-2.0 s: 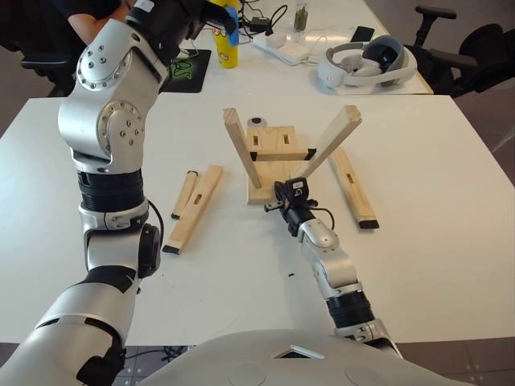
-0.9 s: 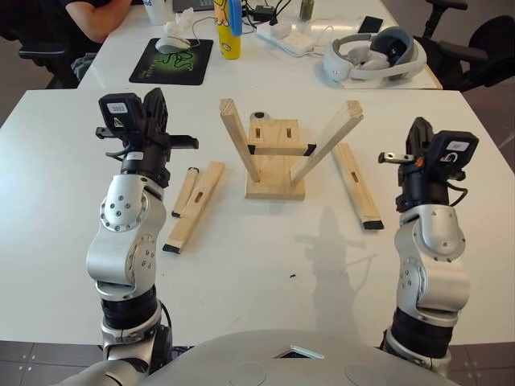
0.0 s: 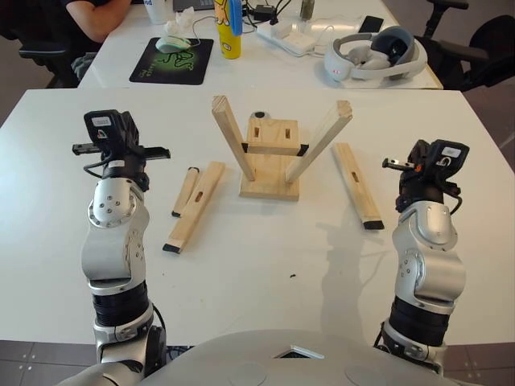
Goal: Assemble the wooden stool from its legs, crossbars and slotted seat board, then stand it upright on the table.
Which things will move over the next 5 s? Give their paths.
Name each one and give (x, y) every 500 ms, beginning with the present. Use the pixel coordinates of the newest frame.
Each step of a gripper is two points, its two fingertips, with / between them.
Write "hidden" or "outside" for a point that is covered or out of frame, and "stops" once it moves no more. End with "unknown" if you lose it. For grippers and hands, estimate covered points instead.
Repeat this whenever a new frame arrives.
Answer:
partly assembled wooden stool: (276, 150) (275, 150) (280, 150) (281, 150) (288, 152) (294, 156) (300, 161) (309, 154) (309, 151) (302, 158) (300, 158)
left gripper: (123, 113)/(128, 113) (217, 138)/(221, 141) (188, 154)/(192, 156) (181, 128)/(185, 129) (184, 123)/(188, 124) (182, 123)/(186, 125) (180, 126)/(184, 128) (181, 125)/(185, 127) (182, 124)/(186, 125) (181, 126)/(185, 128) (191, 139)/(195, 142)
right gripper: (419, 141)/(424, 141) (320, 152)/(324, 150) (311, 183)/(315, 181) (275, 170)/(278, 168) (279, 179)/(282, 175) (282, 187)/(285, 183) (286, 195)/(289, 191) (297, 186)/(300, 182) (281, 175)/(284, 170) (275, 187)/(276, 183) (319, 204)/(321, 200)

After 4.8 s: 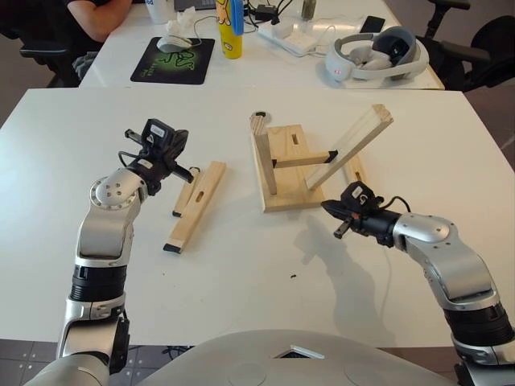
partly assembled wooden stool: (302, 158) (297, 158) (292, 159) (286, 159) (261, 159) (251, 159) (253, 161) (255, 163) (253, 164) (250, 161) (245, 158)
short wooden crossbar: (186, 192) (186, 192) (186, 192) (186, 192) (181, 193) (179, 193) stops
left gripper: (183, 130)/(187, 133) (204, 152)/(207, 155) (225, 174)/(227, 178) (245, 196)/(247, 200) (221, 182)/(223, 186) (214, 180)/(215, 184) (217, 186)/(219, 190) (221, 192)/(222, 196) (224, 202)/(225, 205) (221, 202)/(223, 205) (208, 186)/(209, 189)
right gripper: (321, 206)/(323, 202) (317, 202)/(319, 198) (313, 198)/(315, 195) (309, 195)/(311, 191) (277, 207)/(279, 203) (280, 204)/(282, 200) (307, 189)/(308, 186) (333, 175)/(334, 172) (329, 171)/(331, 168) (322, 175)/(323, 171) (315, 198)/(316, 194)

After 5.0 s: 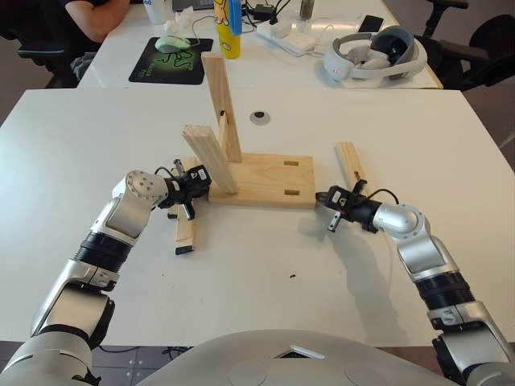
partly assembled wooden stool: (245, 158) (241, 166) (279, 173) (289, 174) stops
slotted wooden leg: (359, 185) (359, 185) (359, 185) (359, 185) (359, 185) (359, 185) (360, 186) (348, 187) (339, 187) stops
left gripper: (208, 186)/(209, 189) (200, 176)/(201, 179) (221, 180)/(222, 183) (200, 166)/(203, 169) (165, 166)/(167, 169) (163, 167)/(166, 171) (174, 170)/(176, 174) (190, 168)/(193, 171) (176, 156)/(178, 159) (163, 147)/(166, 151) (155, 170)/(169, 168)
right gripper: (315, 198)/(316, 194) (294, 234)/(295, 231) (289, 259)/(289, 255) (290, 231)/(290, 227) (347, 192)/(349, 189) (375, 176)/(378, 174) (370, 181)/(373, 178) (356, 186)/(359, 183) (353, 199)/(356, 195) (374, 186)/(378, 184) (379, 172)/(383, 171)

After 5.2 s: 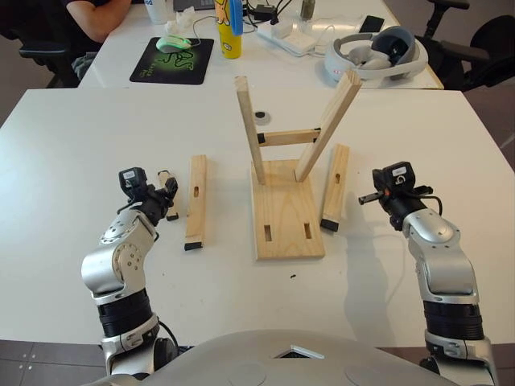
short wooden crossbar: (168, 195) (168, 195) (166, 195) (166, 177) (198, 100) (230, 23) (277, 22) (289, 29) (293, 41) (312, 98) (362, 164)
left gripper: (151, 187)/(173, 180) (150, 191)/(169, 186) (154, 193)/(173, 189) (157, 173)/(173, 172) (190, 94)/(215, 94) (223, 16)/(257, 16) (276, 0)/(300, 18) (289, 5)/(309, 28) (278, 8)/(306, 27) (227, 0)/(292, 0) (212, 0)/(282, 0)
right gripper: (373, 171)/(377, 170) (365, 166)/(369, 164) (362, 161)/(366, 160) (359, 144)/(364, 143) (341, 79)/(354, 78) (324, 13)/(344, 13) (318, 0)/(338, 0) (315, 0)/(332, 0) (313, 7)/(327, 5) (322, 57)/(340, 47) (371, 140)/(381, 136)

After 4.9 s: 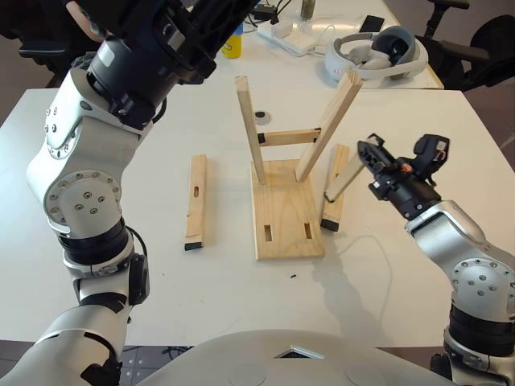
slotted wooden leg: (336, 187) (336, 187) (336, 187) (336, 187) (336, 187) (331, 193) (335, 195) (343, 196) (347, 196) stops
short wooden crossbar: (352, 169) (390, 152) (377, 157) (370, 163) (362, 160) (344, 166) (347, 169) (355, 171) (359, 172) stops
left gripper: (201, 0)/(274, 0) (247, 0)/(307, 0) (255, 0)/(312, 0) (260, 0)/(316, 0) (262, 0)/(317, 0) (266, 0)/(319, 0) (248, 0)/(296, 5) (225, 0)/(267, 12) (219, 3)/(258, 19) (223, 9)/(261, 25) (216, 12)/(253, 27)
right gripper: (359, 143)/(369, 138) (406, 131)/(415, 132) (393, 138)/(402, 139) (385, 145)/(393, 146) (375, 139)/(383, 140) (345, 147)/(354, 145) (346, 151)/(355, 149) (356, 153)/(365, 152) (355, 167)/(366, 166) (351, 173)/(363, 173) (366, 119)/(375, 118)

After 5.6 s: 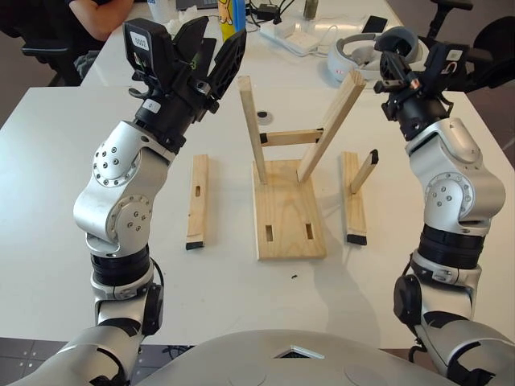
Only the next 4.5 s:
left gripper: (207, 17)/(245, 30) (208, 26)/(245, 37) (212, 29)/(248, 40) (211, 24)/(247, 35) (211, 25)/(247, 35) (211, 26)/(247, 36) (214, 27)/(251, 38) (215, 27)/(251, 39) (209, 27)/(245, 38) (201, 28)/(238, 38)
right gripper: (384, 53)/(390, 51) (376, 84)/(381, 83) (358, 113)/(363, 112) (385, 101)/(389, 100) (419, 31)/(426, 29) (420, 27)/(426, 26) (410, 41)/(417, 39) (383, 96)/(388, 94) (398, 125)/(403, 123) (419, 168)/(424, 166)

